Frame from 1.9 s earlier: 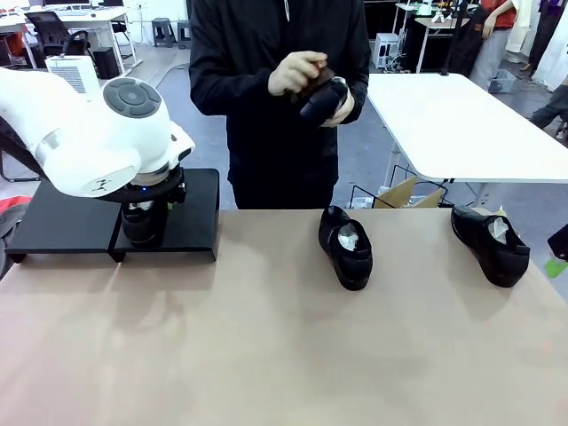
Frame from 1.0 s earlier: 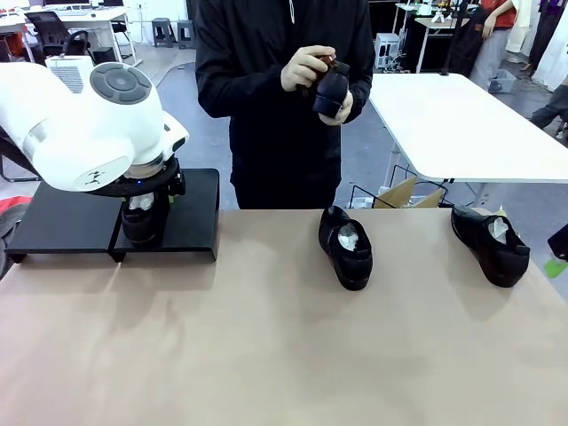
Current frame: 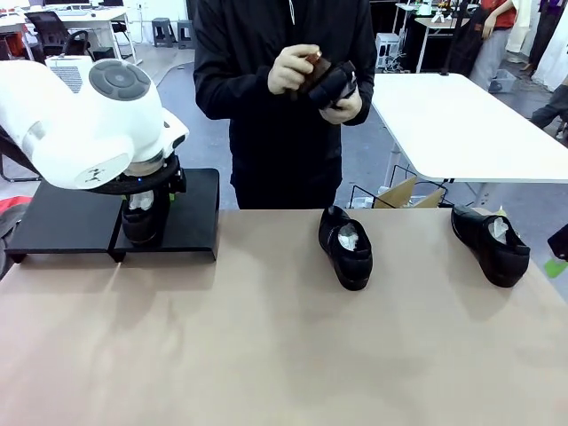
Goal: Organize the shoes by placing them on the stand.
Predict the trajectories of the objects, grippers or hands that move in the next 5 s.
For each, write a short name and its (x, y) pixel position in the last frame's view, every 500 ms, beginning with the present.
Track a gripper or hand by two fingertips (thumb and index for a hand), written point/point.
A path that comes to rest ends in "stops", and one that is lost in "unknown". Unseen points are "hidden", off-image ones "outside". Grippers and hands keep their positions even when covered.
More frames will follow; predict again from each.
black leather shoe: (333, 87) (329, 97) (325, 106) (319, 115) (317, 120) (319, 114) (327, 102) (334, 96) (332, 98) (333, 100) (330, 104)
wooden shoe brush: (309, 74) (301, 78) (293, 83) (302, 97) (304, 106) (303, 100) (306, 91) (311, 84) (305, 82) (301, 83) (315, 85)
hand on the left: (308, 56)/(319, 51) (307, 63)/(320, 60) (306, 71)/(320, 69) (315, 87)/(329, 90) (319, 96)/(332, 99) (309, 93)/(323, 96) (305, 83)/(316, 88) (309, 72)/(319, 75) (303, 69)/(311, 74) (303, 69)/(312, 73) (328, 70)/(341, 68)
hand on the right: (354, 80)/(320, 111) (342, 83)/(330, 111) (329, 85)/(340, 111) (335, 94)/(338, 122) (333, 96)/(340, 126) (336, 94)/(340, 120) (343, 93)/(331, 118) (351, 95)/(325, 122) (339, 83)/(334, 121) (327, 74)/(327, 121) (335, 84)/(320, 129)
robot's left gripper: (171, 196)/(129, 193) (159, 183)/(108, 181) (180, 237)/(135, 232) (186, 239)/(141, 233) stops
robot's right gripper: outside/(551, 273) outside/(551, 273) outside/(551, 273) (560, 284)/(507, 280) (509, 233)/(466, 235) (503, 230)/(463, 228) (499, 238)/(459, 235) (498, 245)/(458, 241) (496, 254)/(456, 251) (488, 256)/(460, 254) (484, 258)/(476, 258)

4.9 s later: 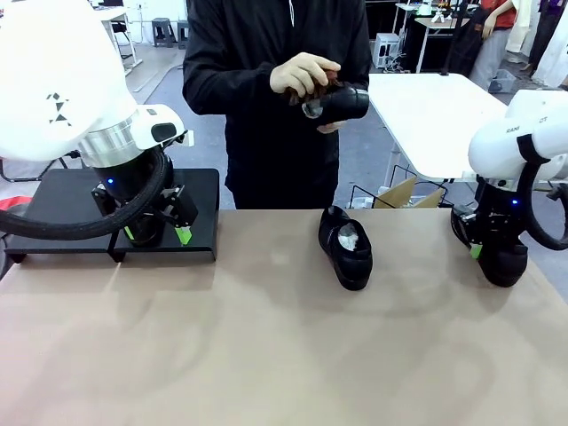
black leather shoe: (490, 246) (491, 246) (498, 235) (503, 247) (500, 251) (453, 256) (451, 260) (399, 285) (347, 311) (305, 331) (304, 331)
black leather shoe: (330, 104) (331, 106) (331, 106) (325, 110) (328, 114) (343, 117) (355, 114) (360, 102) (366, 90) (370, 81) (368, 83)
wooden shoe brush: (313, 84) (320, 86) (324, 86) (316, 95) (311, 92) (322, 91) (319, 92) (325, 84) (331, 76) (335, 70) (334, 71)
hand on the left: (327, 70)/(340, 67) (334, 72)/(348, 69) (340, 73)/(353, 70) (328, 78)/(341, 77) (320, 76)/(334, 74) (332, 78)/(345, 75) (331, 79)/(343, 76) (331, 73)/(343, 71) (331, 67)/(342, 65) (331, 62)/(341, 60) (329, 61)/(340, 57)
hand on the right: (334, 83)/(319, 129) (338, 85)/(324, 130) (341, 86)/(328, 132) (337, 87)/(321, 132) (335, 83)/(320, 131) (338, 90)/(323, 138) (341, 88)/(328, 136) (342, 88)/(329, 128) (344, 88)/(329, 119) (345, 89)/(330, 113) (343, 92)/(333, 112)
robot's right gripper: (484, 258)/(472, 257) (483, 257)/(481, 257) (485, 245)/(483, 245) (488, 261)/(486, 261) (483, 260)/(481, 259) (437, 275)/(434, 274) (436, 280)/(433, 279) (337, 330)/(335, 330) (295, 345)/(293, 345) (291, 354)/(284, 354) (301, 331)/(266, 329)

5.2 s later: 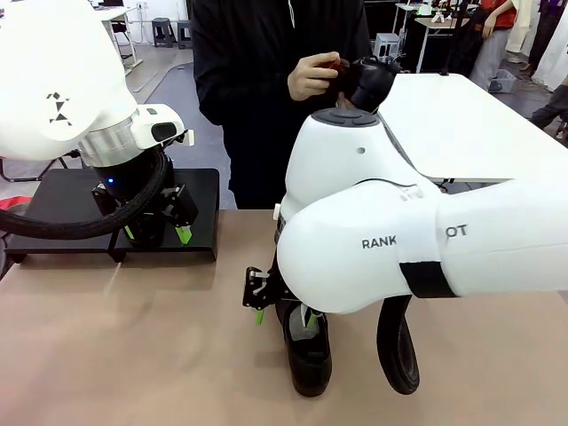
black leather shoe: (367, 83) (362, 87) (355, 98) (360, 104) (357, 114) (360, 113) (375, 111) (360, 109) (354, 105) (361, 101) (365, 102)
wooden shoe brush: (334, 71) (329, 72) (327, 77) (324, 83) (328, 90) (343, 89) (323, 102) (334, 93) (340, 88) stops
hand on the left: (328, 61)/(339, 56) (331, 58)/(344, 52) (335, 61)/(349, 56) (335, 68)/(348, 66) (343, 75)/(356, 73) (353, 73)/(367, 70) (331, 88)/(344, 84) (344, 77)/(358, 73) (349, 72)/(362, 71) (341, 75)/(352, 83) (340, 73)/(351, 79)
hand on the right: (343, 93)/(335, 112) (351, 87)/(338, 113) (362, 79)/(342, 117) (357, 82)/(343, 122) (351, 84)/(343, 131) (359, 87)/(348, 136) (359, 90)/(354, 135) (357, 88)/(347, 135) (356, 87)/(342, 132) (352, 88)/(337, 123) (354, 88)/(336, 122)
robot's left gripper: (185, 238)/(140, 232) (185, 238)/(140, 232) (185, 238)/(140, 232) (185, 238)/(140, 232) (213, 257)/(166, 248) (230, 311)/(170, 311) (253, 327)/(194, 329) (295, 353)/(239, 359) (303, 326)/(250, 332) (308, 344)/(258, 346) (303, 342)/(268, 344)
robot's right gripper: (302, 326)/(257, 321) (309, 329)/(252, 321) (310, 328)/(253, 320) (310, 328)/(253, 320) (372, 305)/(312, 297) (502, 303)/(436, 290) (497, 302)/(432, 291) (560, 296)/(494, 277) (545, 299)/(479, 284) stops

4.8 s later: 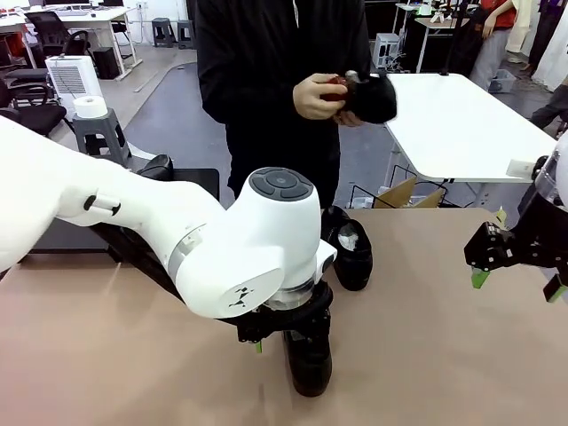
black leather shoe: (304, 331) (304, 331) (304, 331) (298, 323) (266, 294) (239, 265) (220, 234) (202, 203) (194, 199) stops
black leather shoe: (366, 98) (364, 109) (365, 105) (353, 106) (354, 117) (360, 143) (374, 188) (388, 234) (393, 247) stops
wooden shoe brush: (338, 91) (335, 82) (259, 92) (238, 105) (247, 105) (255, 105) (259, 105) (263, 106) (266, 106) (263, 108) (257, 107)
hand on the left: (335, 77)/(346, 90) (346, 67)/(359, 64) (260, 79)/(264, 90) (238, 91)/(241, 106) (245, 92)/(251, 108) (251, 92)/(258, 109) (257, 92)/(261, 110) (262, 92)/(264, 111) (264, 93)/(267, 112) (261, 95)/(267, 113) (254, 94)/(261, 112)
hand on the right: (351, 89)/(335, 118) (359, 87)/(337, 127) (371, 79)/(339, 122) (353, 80)/(327, 122) (352, 93)/(334, 128) (355, 119)/(351, 149) (366, 164)/(380, 192) (377, 209)/(409, 235) (385, 221)/(420, 246) (350, 200)/(362, 214) (327, 190)/(327, 198)
robot's left gripper: (308, 342)/(263, 344) (297, 344)/(278, 345) (291, 346)/(289, 346) (279, 332)/(277, 332) (208, 272)/(205, 272) (223, 289)/(221, 289) (173, 231)/(170, 231) (185, 212)/(183, 212) (179, 208)/(177, 208) stops

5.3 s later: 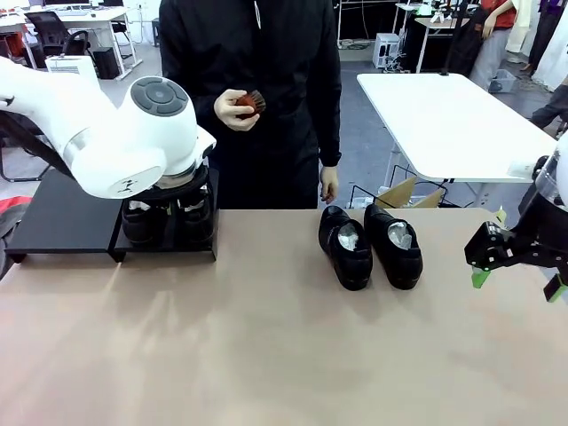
wooden shoe brush: (249, 105) (238, 102) (243, 107) (249, 112) (252, 113) (255, 113) (256, 113) (257, 114) stops
hand on the left: (246, 92)/(253, 109) (233, 90)/(240, 107) (239, 94)/(243, 113) (245, 99)/(246, 118) (249, 100)/(249, 119) (252, 99)/(252, 118) (253, 99)/(253, 119) (254, 100)/(255, 120) (255, 102)/(256, 121) stops
hand on the right: (324, 194)/(327, 202) (329, 199)/(335, 205) (332, 201)/(338, 207) (335, 203)/(341, 208) (337, 204)/(343, 209) stops
robot's left gripper: (182, 209)/(173, 209) (193, 204)/(162, 204) (199, 192)/(156, 193) (201, 198)/(158, 198) (201, 197)/(158, 197) (201, 196)/(158, 196) (200, 171)/(154, 169) (223, 257)/(179, 248) (223, 250)/(178, 239) (225, 254)/(181, 243) (225, 254)/(181, 243)
robot's right gripper: (546, 299)/(480, 283) (546, 299)/(480, 283) (546, 299)/(480, 283) (546, 299)/(480, 283) (546, 299)/(480, 283) (546, 299)/(480, 283) (546, 299)/(480, 284) (529, 283)/(466, 275) (492, 258)/(437, 256) (447, 237)/(396, 237) (387, 237)/(347, 234)

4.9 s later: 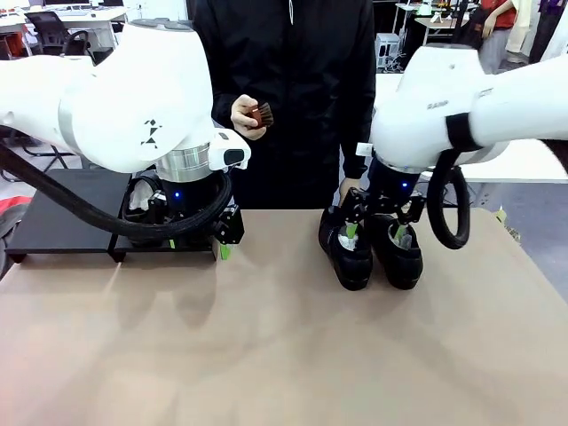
black leather shoe: (346, 248) (346, 248) (346, 248) (346, 248) (346, 248) (345, 248) (341, 243) (329, 232) (317, 273) (308, 291) (286, 332)
robot's right gripper: (392, 237)/(351, 234) (381, 232)/(352, 232) (376, 238)/(351, 238) (373, 249)/(348, 249) (365, 251)/(352, 251) (361, 251)/(359, 251) (362, 247)/(361, 247) (347, 234)/(345, 234) (336, 274)/(334, 274) (327, 292)/(325, 291) (303, 341)/(300, 341)

